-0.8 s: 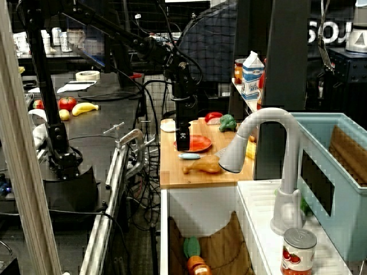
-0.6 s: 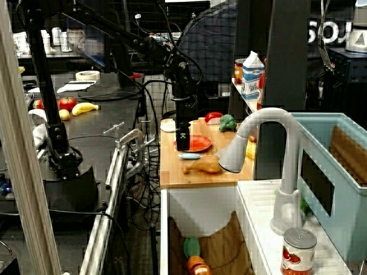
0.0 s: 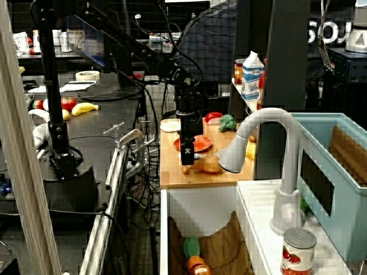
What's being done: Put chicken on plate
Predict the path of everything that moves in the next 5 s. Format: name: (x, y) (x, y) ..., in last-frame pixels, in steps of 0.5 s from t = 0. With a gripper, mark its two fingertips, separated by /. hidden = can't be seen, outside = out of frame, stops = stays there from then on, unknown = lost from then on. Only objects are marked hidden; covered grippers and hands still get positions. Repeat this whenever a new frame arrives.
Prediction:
toy chicken drumstick: (205, 165) (205, 165) (205, 165) (205, 165) (205, 165) (196, 166) (183, 162) (186, 150) (198, 138) (200, 131) (173, 137)
black robot gripper: (188, 164)/(187, 150) (188, 170)/(187, 155) (192, 176)/(191, 162) (199, 178)/(197, 164) (196, 177)/(195, 167) (184, 176)/(183, 169) (169, 170)/(170, 163) (174, 156)/(174, 150) (187, 143)/(187, 138) (190, 136)/(189, 130) (165, 146)/(166, 140)

